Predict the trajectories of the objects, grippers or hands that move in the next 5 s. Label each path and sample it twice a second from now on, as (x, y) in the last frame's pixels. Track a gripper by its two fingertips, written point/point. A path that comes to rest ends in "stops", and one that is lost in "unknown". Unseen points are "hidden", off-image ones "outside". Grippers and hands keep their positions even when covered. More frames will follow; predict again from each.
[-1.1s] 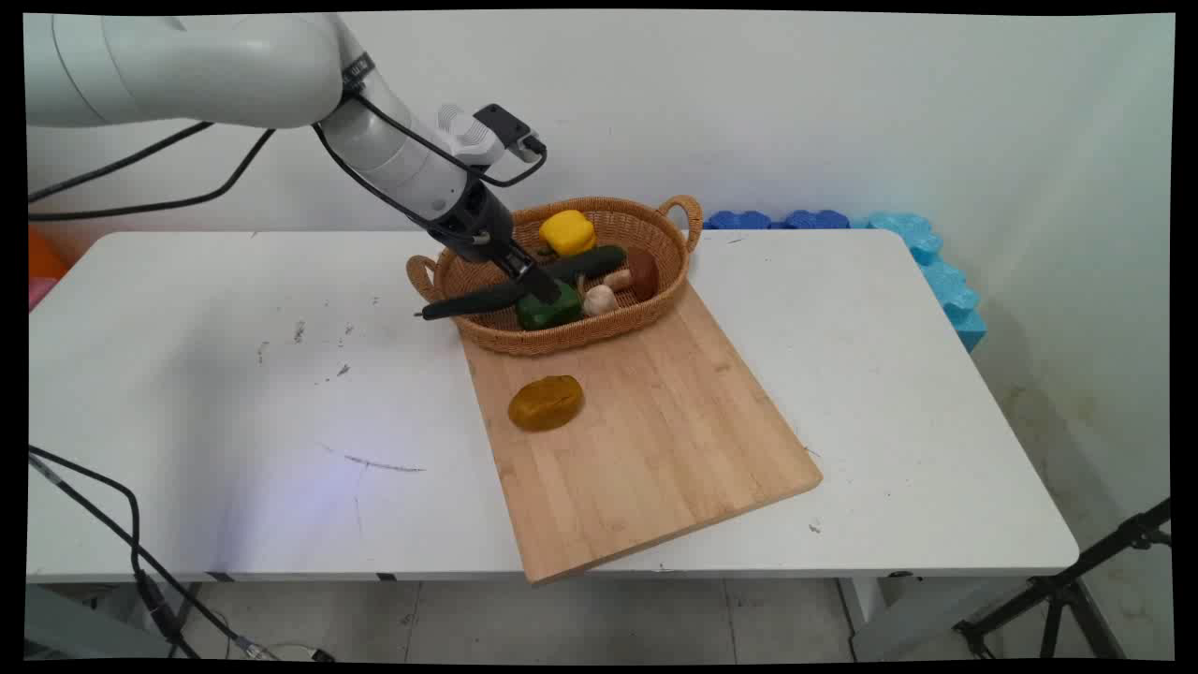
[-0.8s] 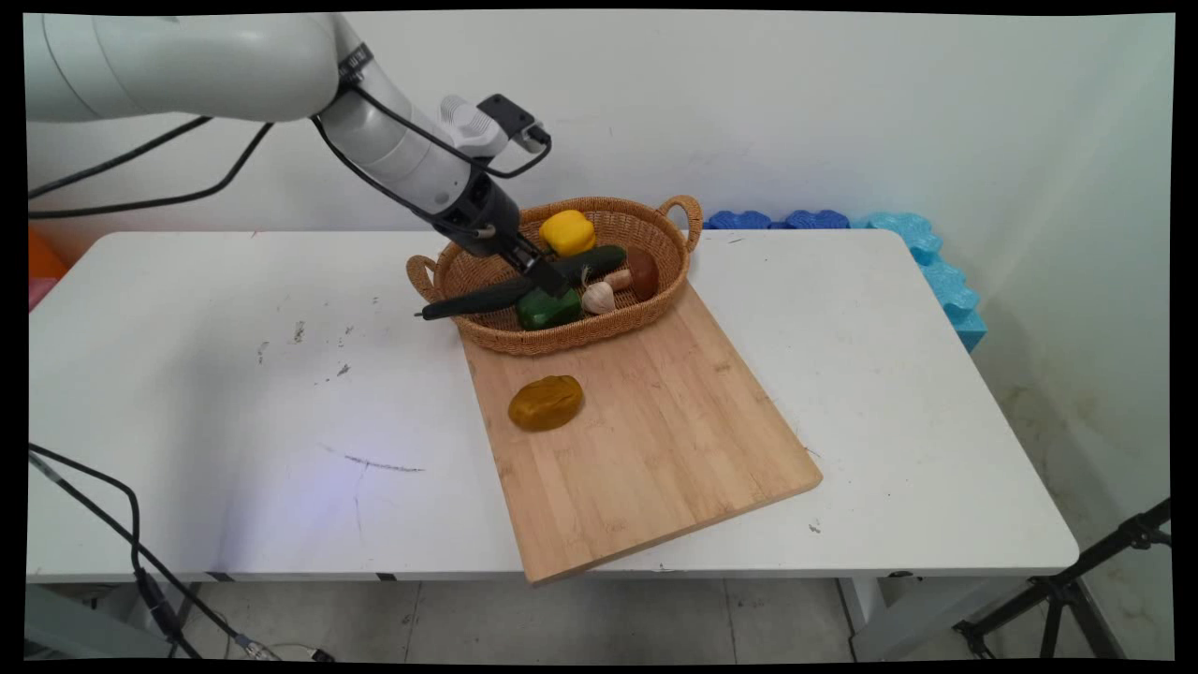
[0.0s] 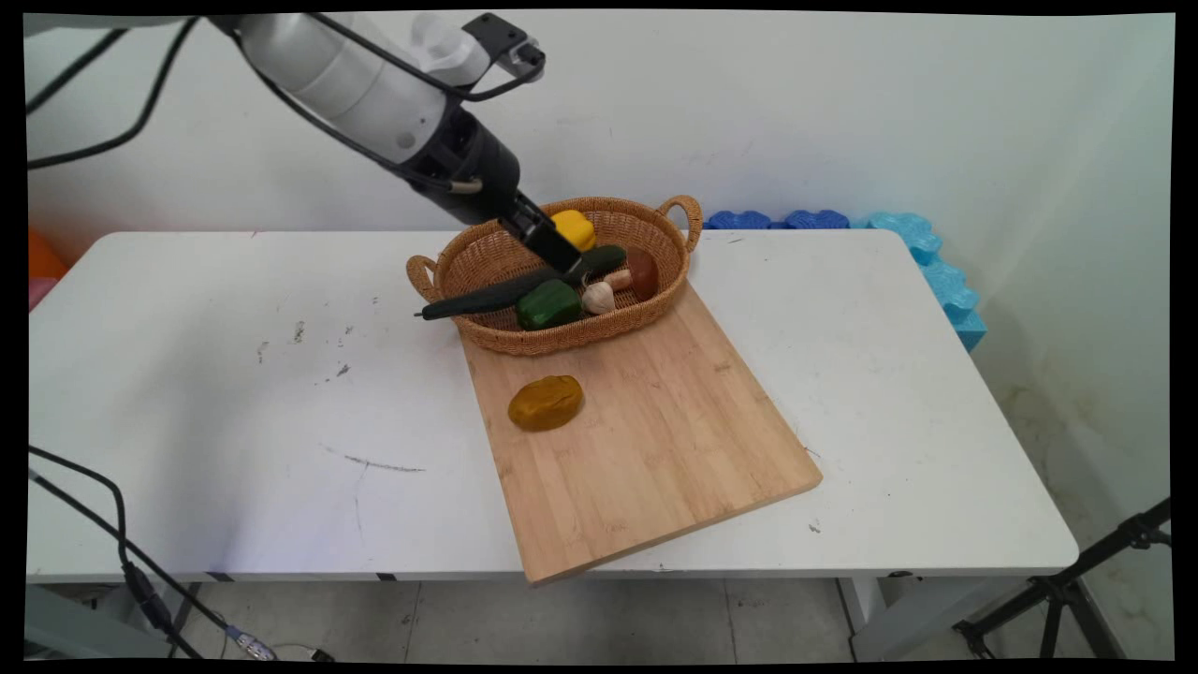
brown potato: (545, 403) (545, 403) (545, 403) (545, 403) (546, 401) (557, 389) (572, 349) (559, 275) (510, 230) (475, 232) (476, 243)
black robot gripper: (578, 279)/(582, 262) (541, 349)/(550, 329) (516, 411)/(532, 391) (529, 427)/(543, 396) (541, 427)/(552, 388) (554, 402)/(559, 378) (570, 362)/(576, 339) (558, 285)/(563, 264) (511, 235)/(517, 219) (479, 239)/(487, 224) (480, 250)/(487, 235)

